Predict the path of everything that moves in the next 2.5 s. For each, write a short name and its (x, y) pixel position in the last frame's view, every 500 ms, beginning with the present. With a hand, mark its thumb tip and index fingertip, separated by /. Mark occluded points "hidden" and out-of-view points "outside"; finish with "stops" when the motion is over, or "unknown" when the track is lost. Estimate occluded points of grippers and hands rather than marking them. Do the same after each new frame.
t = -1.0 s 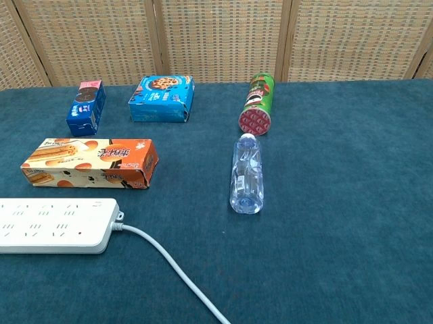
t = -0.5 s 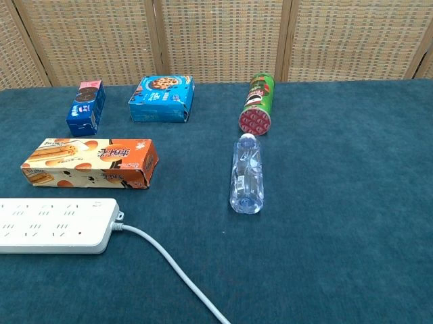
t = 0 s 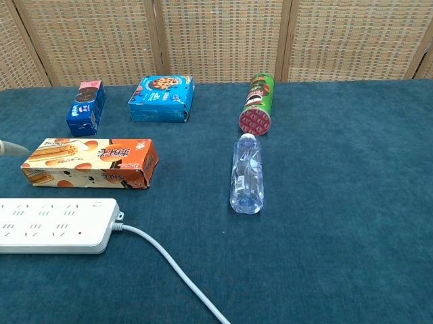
robot hand: (0, 177)/(28, 152) (26, 218)/(78, 198) (32, 230)/(83, 211) (27, 221)/(78, 202) (8, 187)/(62, 166) outside

